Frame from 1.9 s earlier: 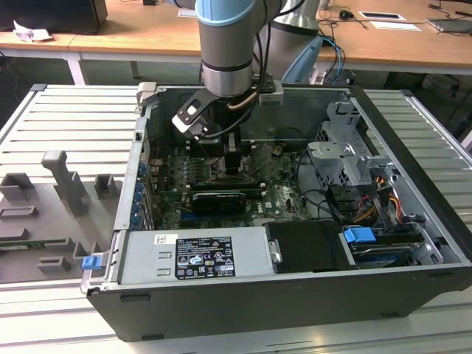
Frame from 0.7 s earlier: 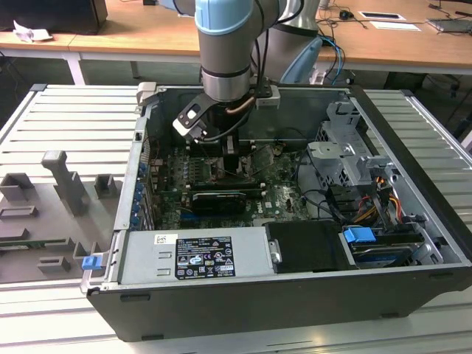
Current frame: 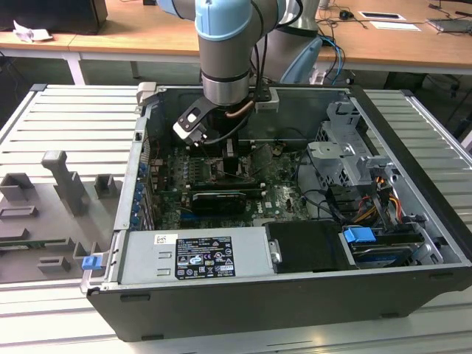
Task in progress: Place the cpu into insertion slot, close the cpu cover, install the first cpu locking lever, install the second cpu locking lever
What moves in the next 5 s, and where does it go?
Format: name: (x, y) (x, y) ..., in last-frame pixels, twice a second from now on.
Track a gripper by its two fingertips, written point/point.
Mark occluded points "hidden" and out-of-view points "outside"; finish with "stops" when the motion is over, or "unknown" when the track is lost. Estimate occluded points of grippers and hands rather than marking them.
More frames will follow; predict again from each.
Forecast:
gripper: (231, 180)/(229, 165) (231, 181)/(229, 164) (231, 180)/(229, 162) (231, 175)/(230, 165) (230, 170)/(230, 170) (230, 169)/(230, 169) (230, 169)/(230, 169) (231, 167)/(231, 167) (232, 165)/(232, 165) (233, 163)/(233, 163) (234, 161)/(234, 161)

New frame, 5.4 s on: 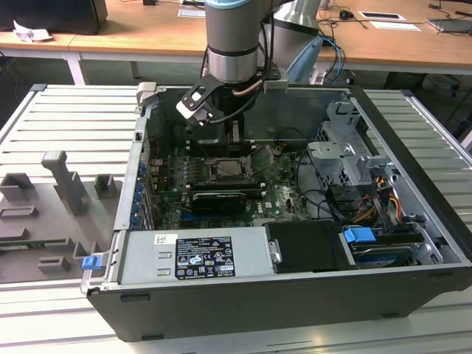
gripper: (234, 159)/(234, 159) (235, 159)/(235, 158) (237, 158)/(237, 158) (238, 157)/(238, 156) (239, 155)/(239, 155) (240, 155)/(240, 154) (242, 154)/(242, 154) (242, 152)/(242, 152) (242, 150)/(242, 150) stops

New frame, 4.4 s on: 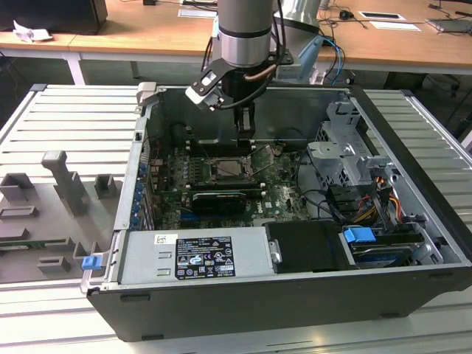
gripper: (243, 150)/(243, 150) (244, 149)/(244, 149) (251, 148)/(251, 148) (257, 148)/(257, 148) (261, 148)/(261, 148) (266, 148)/(266, 148) (270, 148)/(270, 148) (274, 148)/(273, 147) (277, 148)/(277, 147) (280, 150)/(280, 150) (282, 156)/(282, 155)

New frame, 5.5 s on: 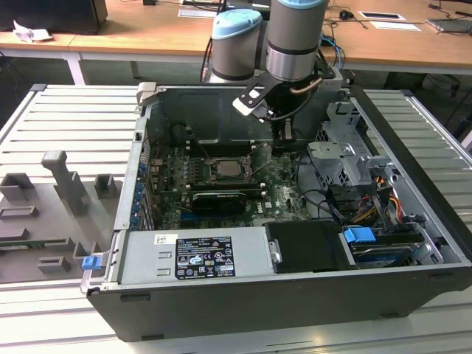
gripper: (275, 156)/(275, 156) (271, 156)/(271, 156) (270, 157)/(270, 156) (268, 157)/(268, 156) (267, 157)/(267, 156) (267, 157)/(267, 156) stops

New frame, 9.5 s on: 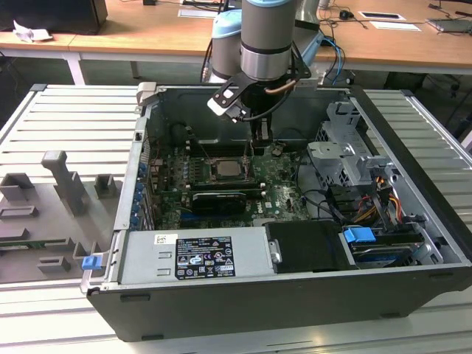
metal CPU socket cover: (248, 156) (243, 160) (238, 163) (233, 167) stops
gripper: (258, 157)/(257, 157) (254, 157)/(254, 157) (250, 158)/(250, 158) (245, 160)/(245, 160) (233, 161)/(233, 161) (230, 161)/(230, 161) (230, 161)/(230, 161) (230, 158)/(230, 158) stops

